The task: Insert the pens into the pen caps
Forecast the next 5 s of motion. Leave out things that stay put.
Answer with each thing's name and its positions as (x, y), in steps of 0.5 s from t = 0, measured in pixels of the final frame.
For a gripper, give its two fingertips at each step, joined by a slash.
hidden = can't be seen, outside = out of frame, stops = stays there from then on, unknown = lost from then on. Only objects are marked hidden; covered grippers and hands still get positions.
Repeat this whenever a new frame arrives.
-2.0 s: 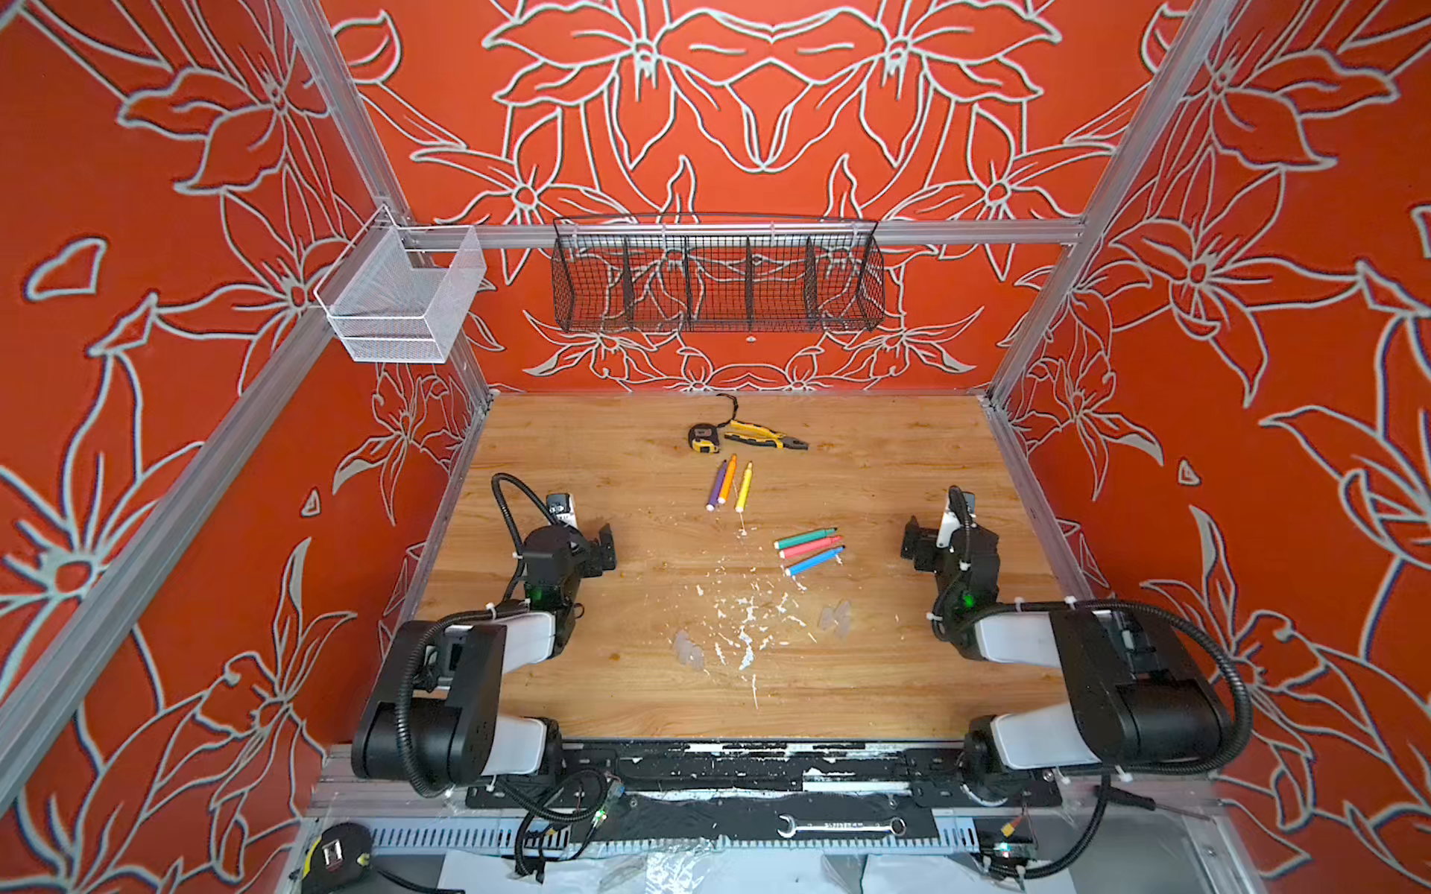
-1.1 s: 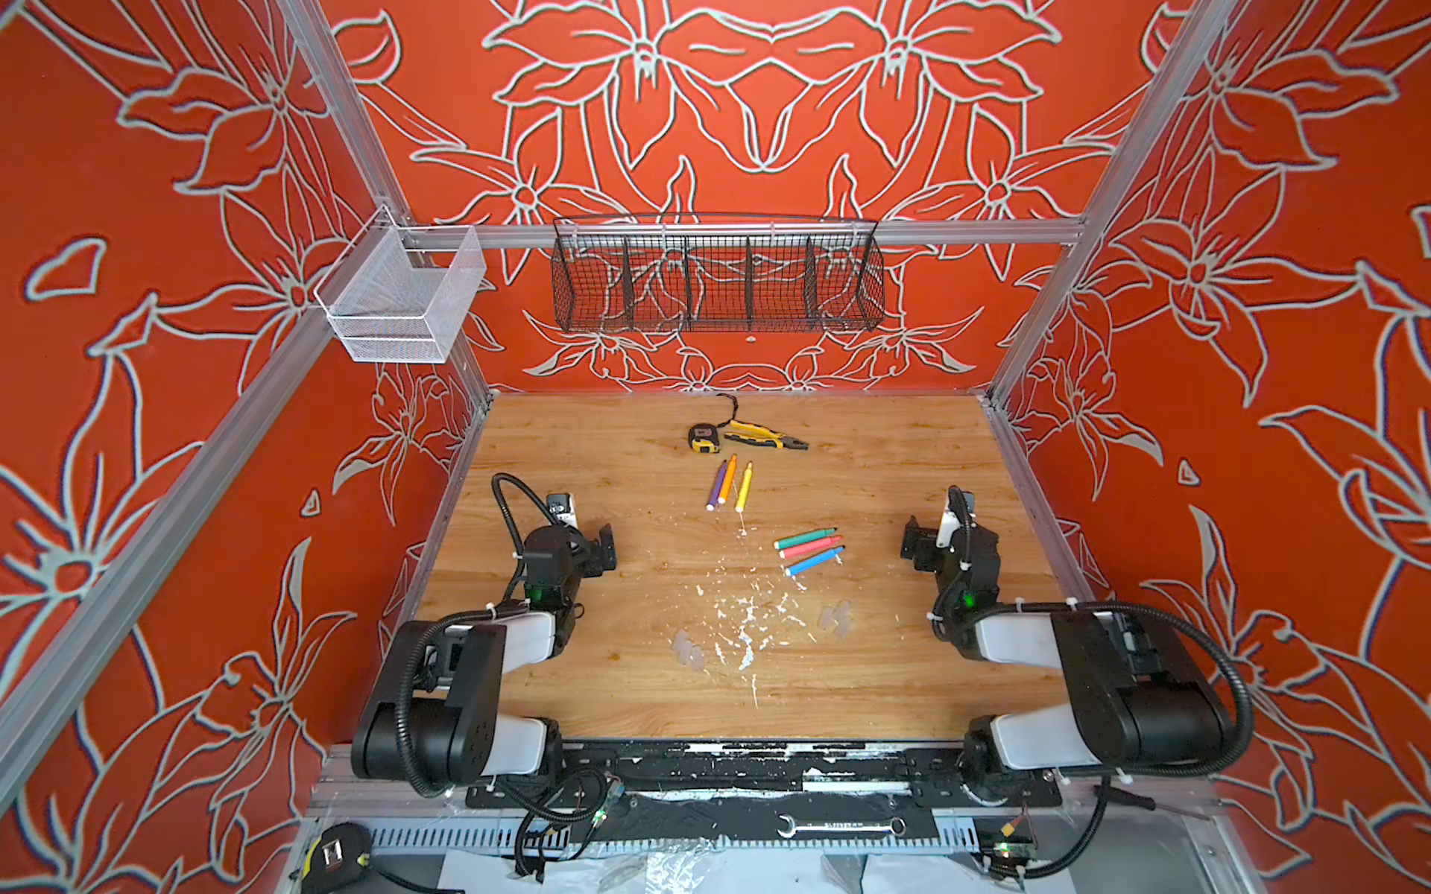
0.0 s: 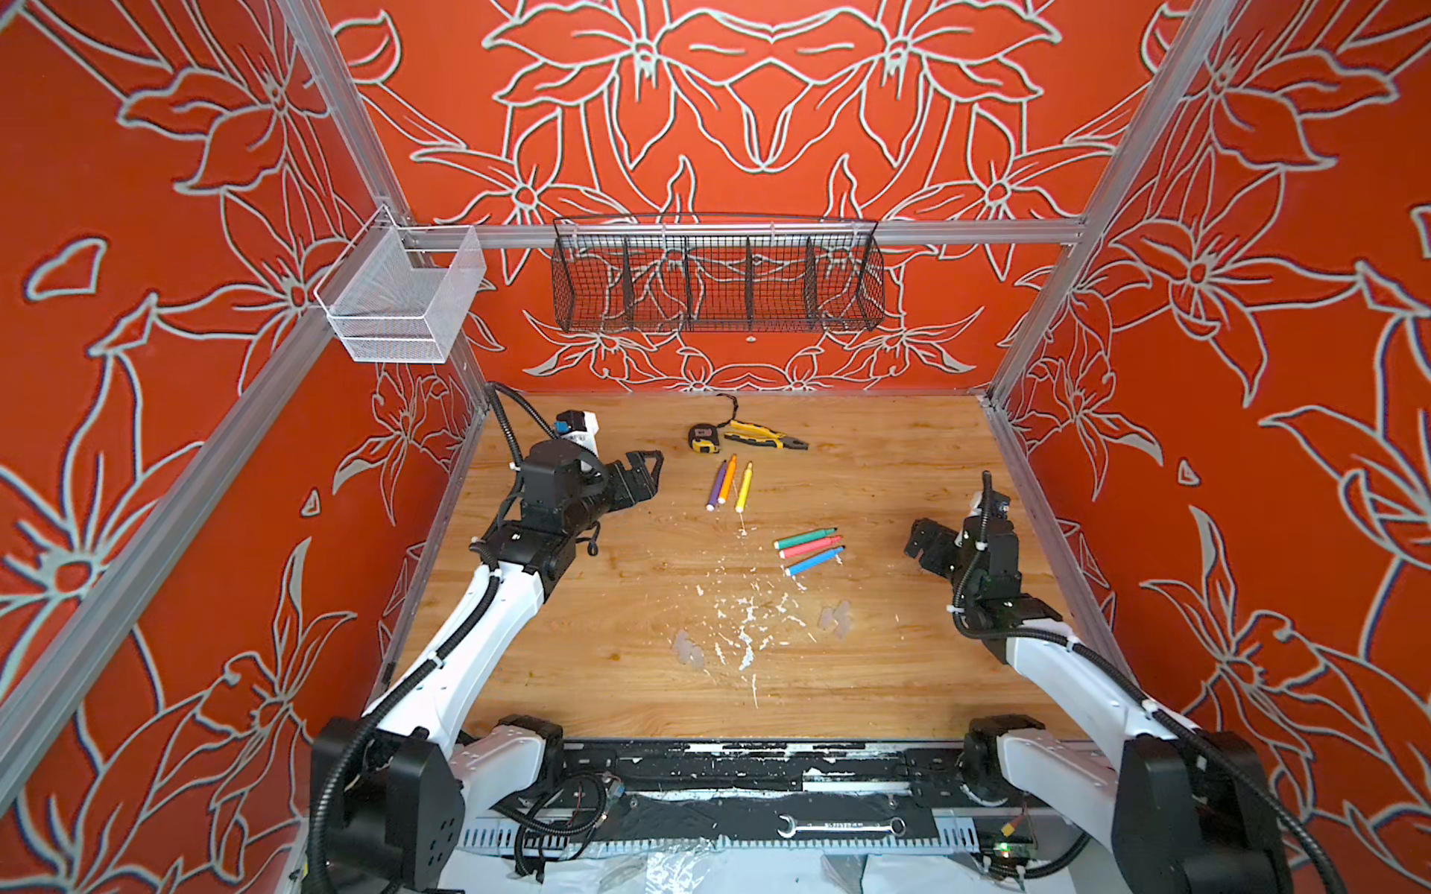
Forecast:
yellow pen: (745, 485) (745, 485) hidden hidden hidden hidden hidden (818, 501) (836, 514) (844, 524) (847, 529)
left gripper: (633, 454)/(662, 454) (713, 465)/(729, 469) (721, 477)/(738, 481) (729, 489)/(747, 492) (740, 499)/(757, 502) (761, 504)/(775, 508) (782, 508)/(793, 514) (802, 514)/(811, 521) (820, 525)/(826, 534) (826, 532)/(833, 541) (828, 535)/(835, 544)
right gripper: (915, 525)/(923, 521) (912, 523)/(921, 519) (911, 524)/(920, 519) (909, 525)/(918, 519) (902, 525)/(911, 518) (870, 523)/(883, 518) (839, 522)/(854, 517) (818, 521)/(835, 516) (834, 523)/(848, 516) (835, 532)/(853, 523) (839, 536)/(856, 522)

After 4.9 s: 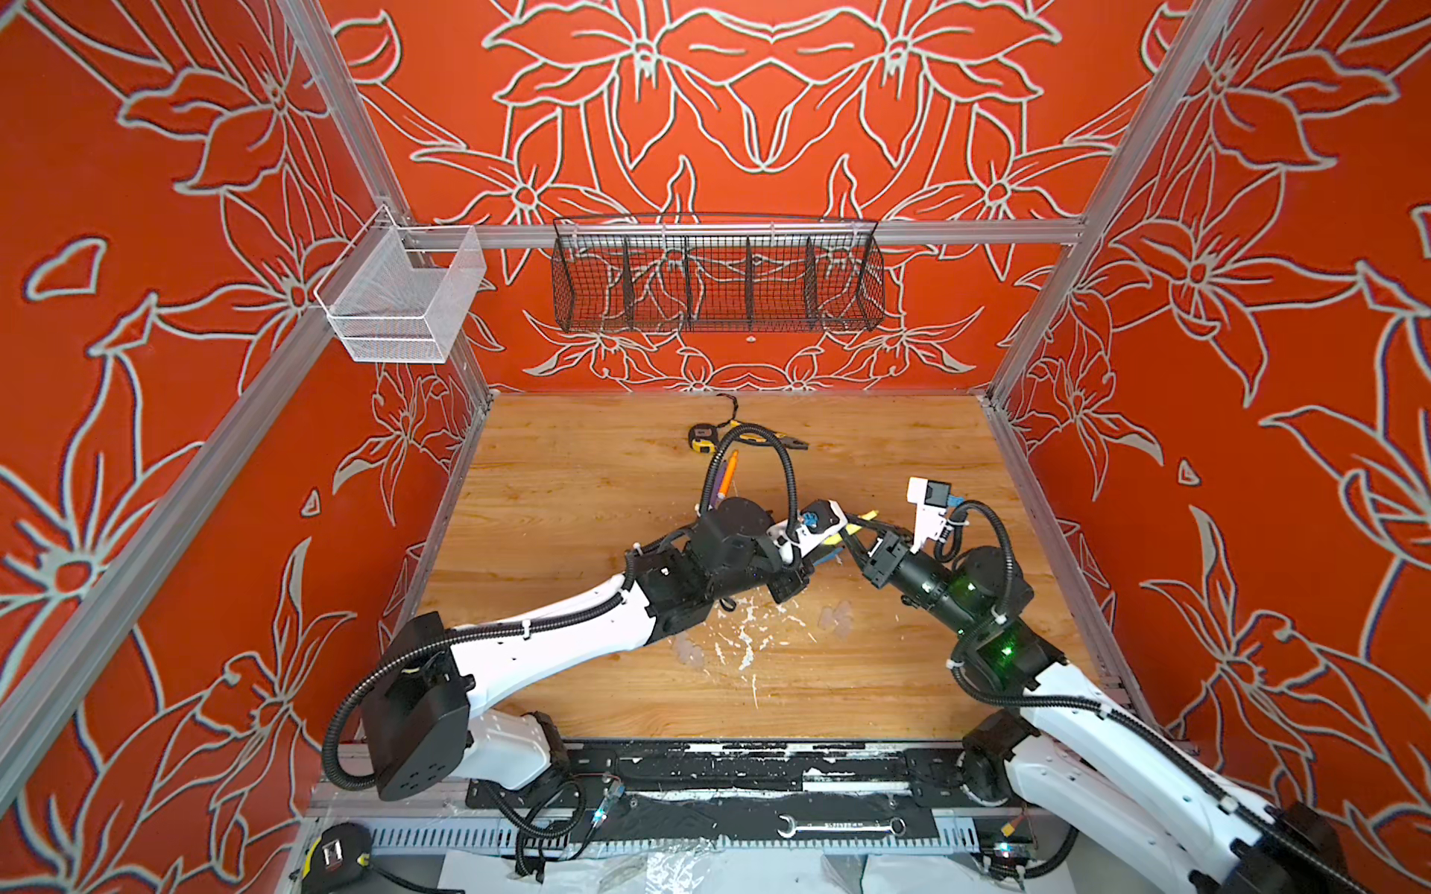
yellow pen: (850, 527) (838, 534) (804, 519) (757, 495) (668, 479) (621, 477) (611, 481) (606, 482) (605, 483) (614, 484) (630, 478)
left gripper: (830, 534)/(836, 543) (823, 539)/(830, 548) (792, 527)/(807, 532) (747, 510)/(772, 510) (663, 496)/(689, 491) (620, 495)/(646, 490) (611, 498)/(638, 492) (606, 497)/(633, 492) (605, 500)/(631, 494) (614, 502)/(641, 497) (628, 498)/(655, 492)
right gripper: (841, 534)/(856, 521) (831, 544)/(853, 529) (829, 541)/(851, 532) (817, 562)/(838, 555) (761, 619)/(778, 607) (703, 641)/(720, 630) (677, 645)/(696, 636) (681, 655)/(700, 646) (685, 661)/(700, 652) (712, 628)/(723, 620) (767, 516)/(776, 512)

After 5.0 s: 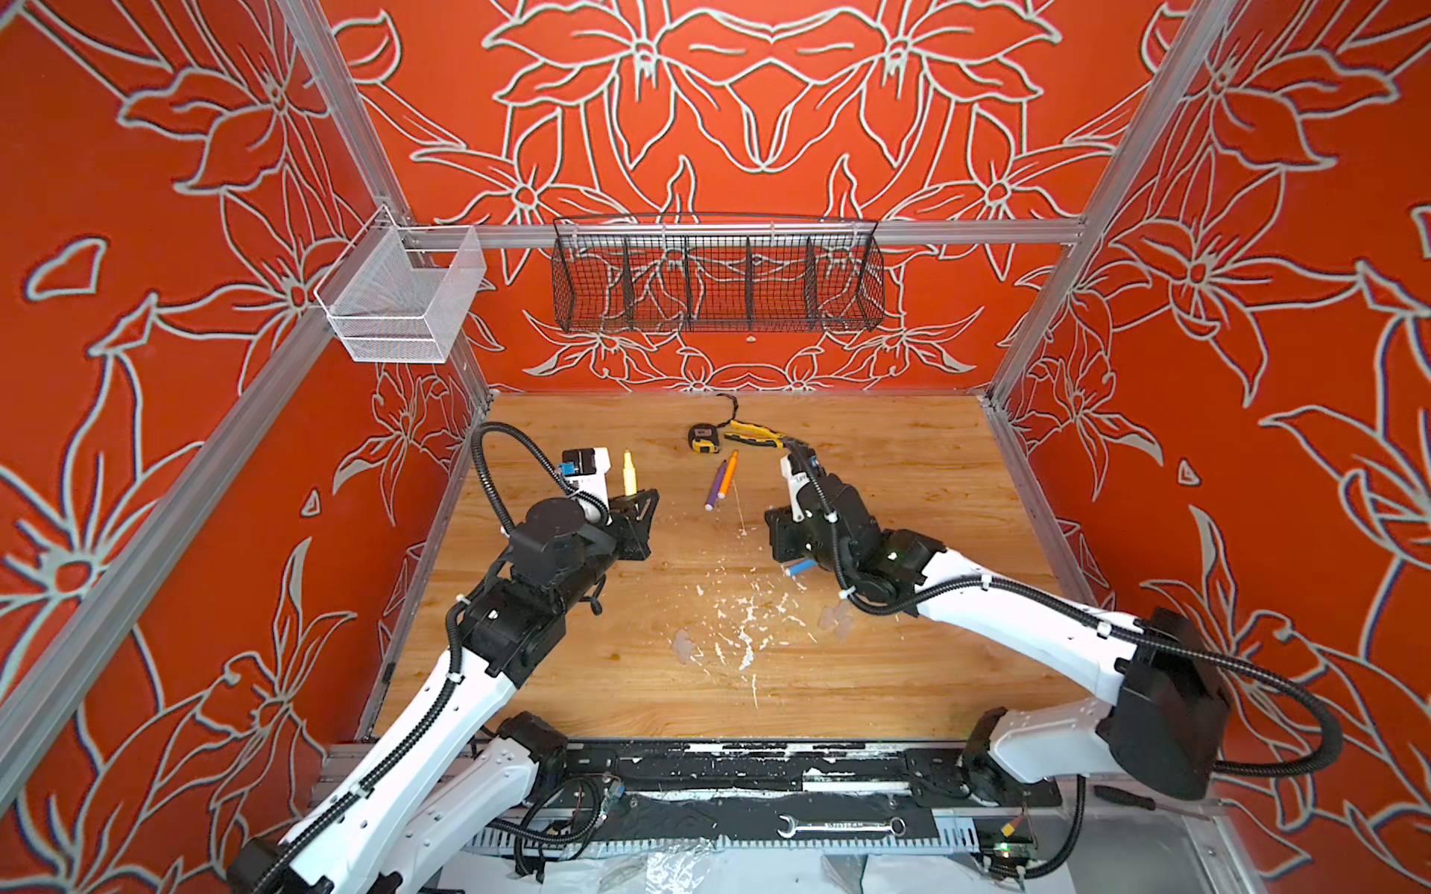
yellow pen: (630, 478) (702, 440) (796, 521) (796, 519) (795, 514) (794, 509) (793, 509) (790, 511) (788, 521) (785, 532) (785, 536)
clear pen cap: hidden (827, 483) (874, 514) (844, 473) (841, 457) (835, 461) (825, 467) (818, 477) (815, 492) (814, 507) (810, 511)
left gripper: (628, 498)/(655, 492) (695, 458)/(724, 458) (785, 532)/(805, 541) (785, 530)/(805, 538) (785, 526)/(806, 532) (785, 521)/(807, 528) (784, 521)/(807, 527) (783, 522)/(807, 529) (780, 531)/(805, 539) (777, 541)/(803, 550) (776, 545)/(803, 554)
right gripper: (767, 516)/(776, 512) (818, 487)/(830, 485) (865, 521)/(876, 516) (835, 479)/(846, 475) (832, 464)/(843, 460) (826, 468)/(837, 464) (817, 474)/(827, 470) (811, 482)/(821, 478) (809, 499)/(821, 489) (807, 517)/(823, 499) (804, 514)/(816, 502)

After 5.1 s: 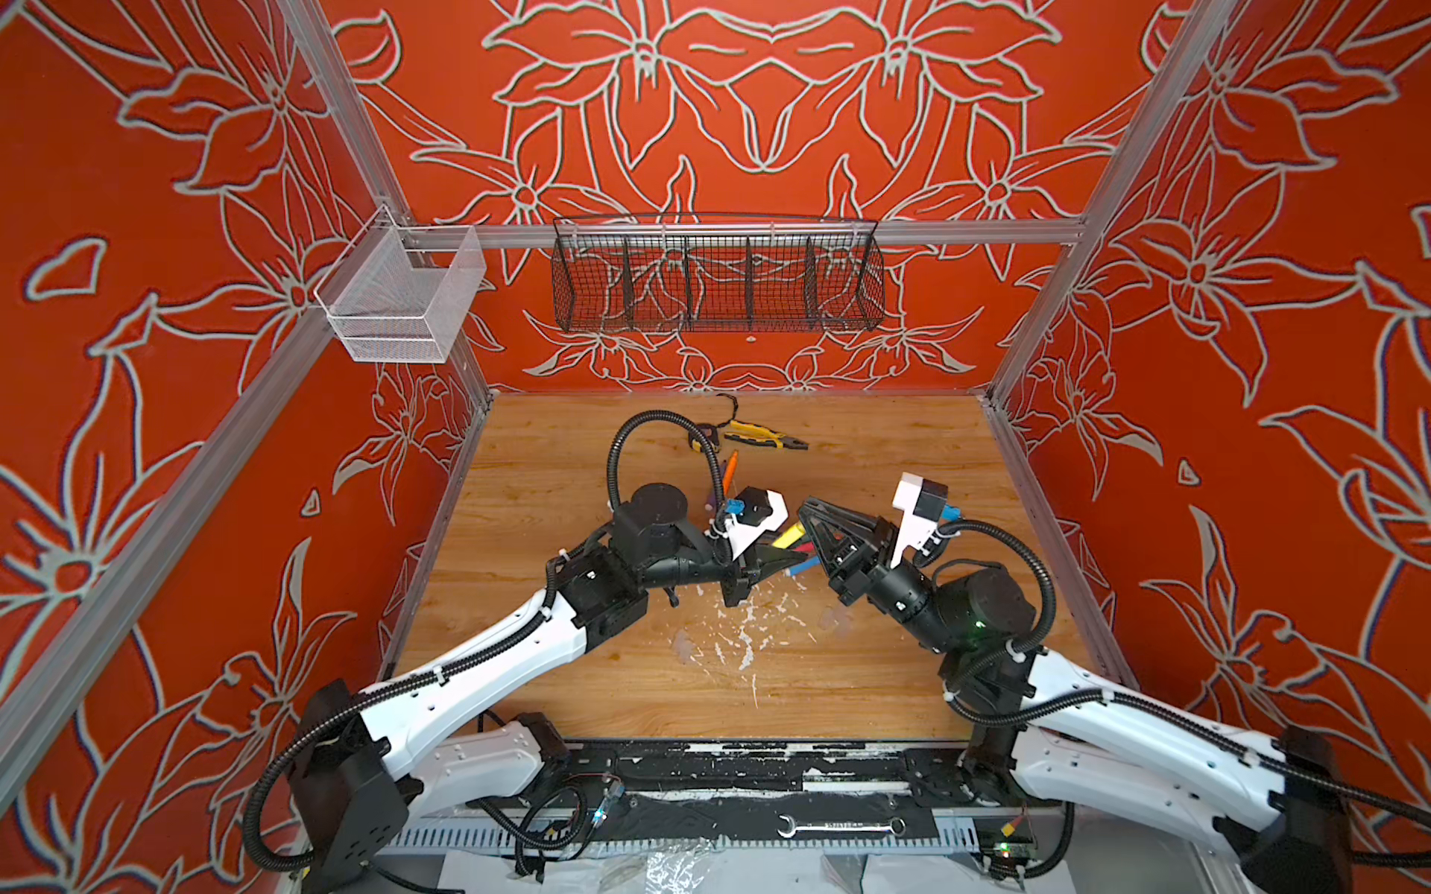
yellow pen: (785, 536) (783, 536) (760, 542) (752, 540) (757, 562) (731, 530) (720, 538) (702, 542) (659, 567) hidden (651, 525)
clear pen cap: (809, 512) (805, 512) hidden hidden hidden (740, 509) (728, 517) (715, 519) hidden hidden hidden
left gripper: (776, 545)/(803, 554) (776, 545)/(801, 554) (753, 551)/(778, 556) (747, 547)/(768, 553) (750, 567)/(774, 575) (729, 543)/(761, 543) (717, 552)/(749, 550) (698, 554)/(721, 552) (655, 564)/(672, 565) (653, 531)/(671, 532) (641, 519)/(682, 512)
right gripper: (803, 512)/(814, 503) (798, 510)/(809, 503) (774, 515)/(785, 507) (766, 514)/(777, 506) (766, 537)/(779, 528) (767, 607)/(783, 581) (831, 583)/(860, 560) (902, 538)/(919, 554) stops

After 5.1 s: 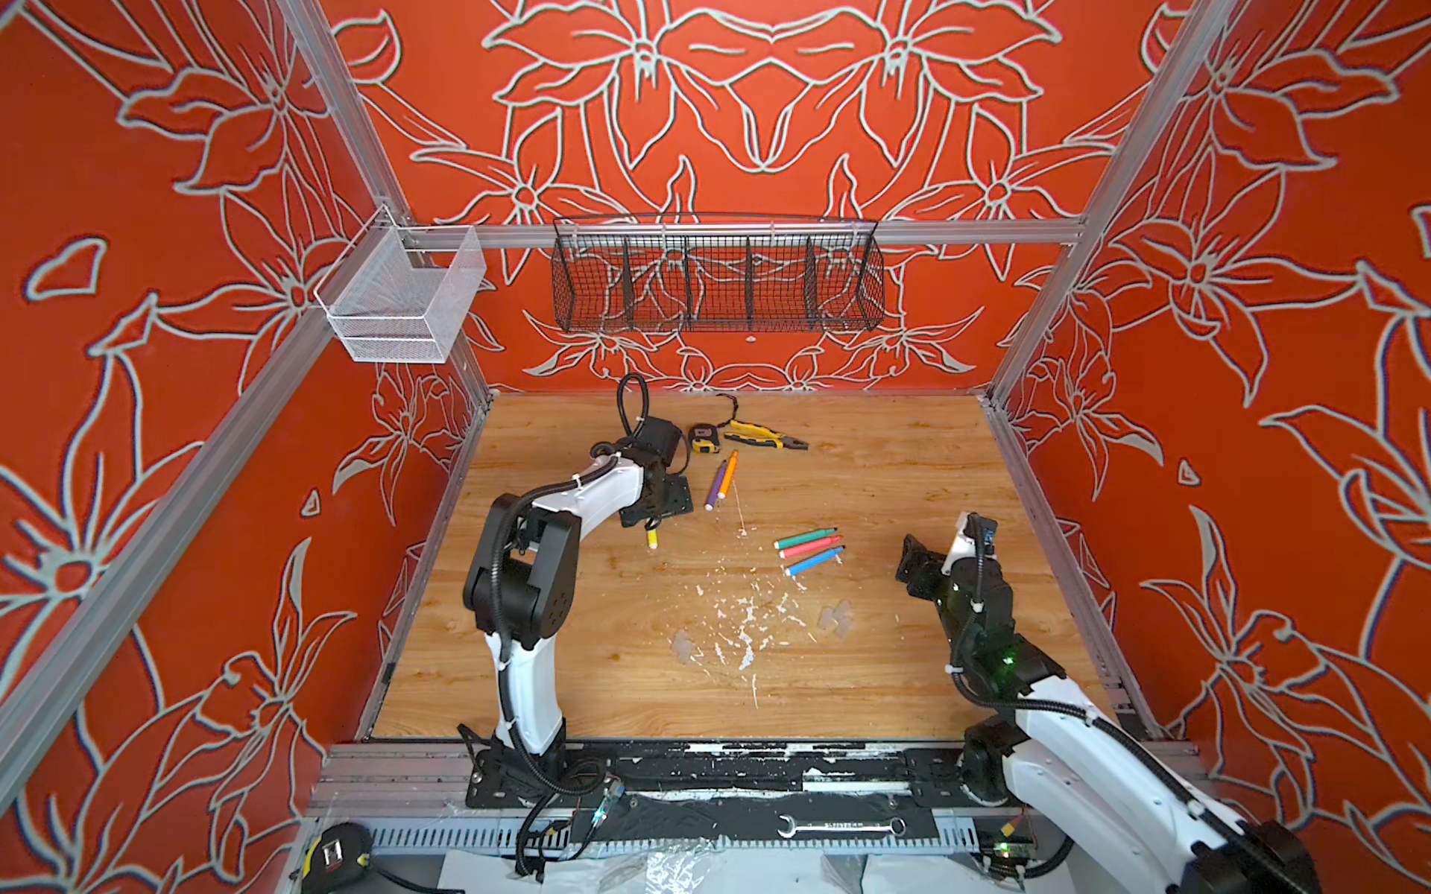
yellow pen: (651, 525) (624, 527) (608, 530) hidden hidden hidden (619, 527) (619, 527) (619, 527) (619, 527) hidden
left gripper: (637, 519)/(684, 510) (628, 443)/(666, 438) (626, 451)/(664, 451) (689, 472)/(727, 475) (725, 486)/(761, 490) (722, 488)/(752, 491) (718, 489)/(745, 492) (714, 489)/(741, 491) (716, 485)/(735, 487) (722, 484)/(735, 486) (730, 481)/(744, 483)

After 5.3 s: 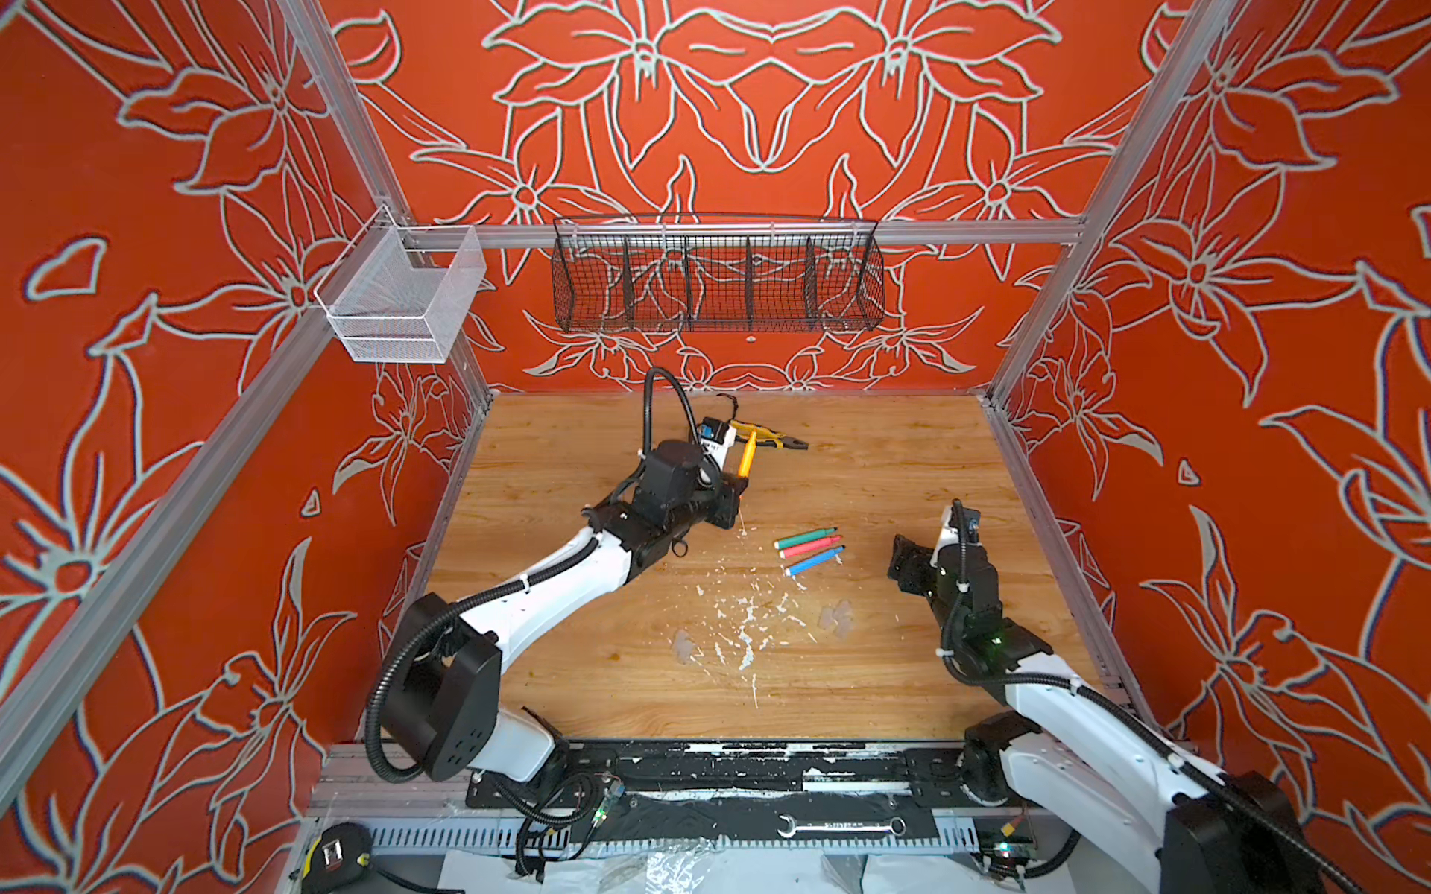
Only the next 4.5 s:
orange pen: (747, 458) (772, 483) (797, 508) (810, 521) (812, 525) (802, 523) (790, 521) (720, 451) (686, 492) (651, 557)
left gripper: (736, 478)/(749, 481) (757, 501)/(769, 506) (778, 523)/(788, 531) (789, 534)/(798, 543) (791, 538)/(801, 547) (785, 534)/(795, 543) (777, 529)/(788, 538) (713, 469)/(731, 469) (682, 510)/(702, 512) (644, 570)/(669, 572)
right gripper: (897, 536)/(910, 543) (855, 543)/(873, 539) (813, 549)/(835, 536) (797, 541)/(821, 528) (800, 529)/(821, 521) (792, 532)/(813, 522) (782, 538)/(804, 523) (783, 545)/(812, 534) (722, 617)/(740, 606) (698, 641)/(715, 630)

